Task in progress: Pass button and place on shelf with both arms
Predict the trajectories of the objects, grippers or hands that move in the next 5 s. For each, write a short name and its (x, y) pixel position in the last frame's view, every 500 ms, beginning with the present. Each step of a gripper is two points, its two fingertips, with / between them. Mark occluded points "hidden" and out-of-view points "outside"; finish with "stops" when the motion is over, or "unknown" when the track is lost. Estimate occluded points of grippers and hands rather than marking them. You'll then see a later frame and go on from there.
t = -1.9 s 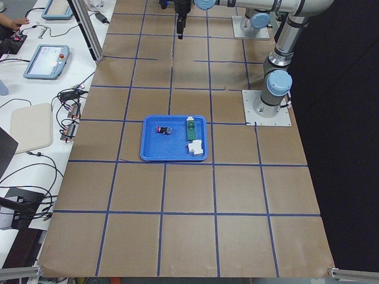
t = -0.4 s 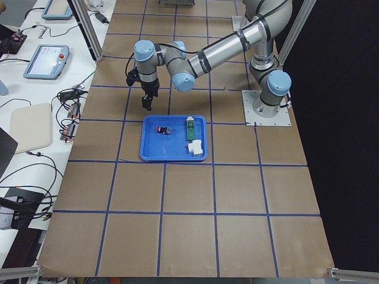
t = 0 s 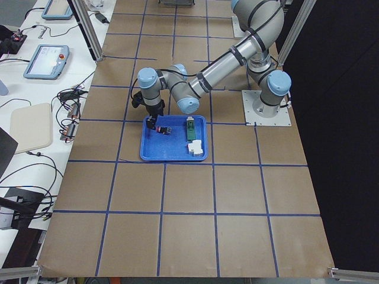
red and black push button: (164, 130) (164, 130) (164, 130) (162, 126) (160, 112) (160, 86) (163, 61) (168, 44) hidden hidden hidden
robot's left gripper: (155, 129)/(162, 116) (166, 135)/(172, 122) (167, 135)/(172, 125) (167, 132)/(169, 127) (161, 120)/(166, 116) (157, 94)/(164, 93) (160, 61)/(167, 62) (168, 37)/(174, 39) (173, 22)/(179, 23) (176, 15)/(183, 17) (177, 9)/(184, 11)

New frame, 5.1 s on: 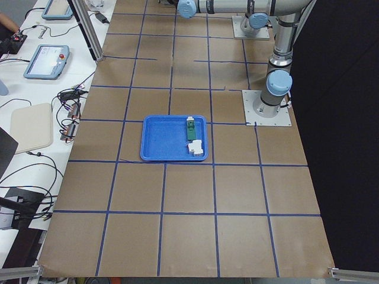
robot's left gripper: (178, 8)/(184, 10) (179, 7)/(185, 8) (179, 6)/(185, 7) (179, 5)/(186, 6) (180, 4)/(186, 6) (174, 4)/(189, 7) (169, 15)/(185, 14) (167, 31)/(180, 24) (173, 36)/(180, 27) (174, 39)/(177, 28) (176, 38)/(177, 27)

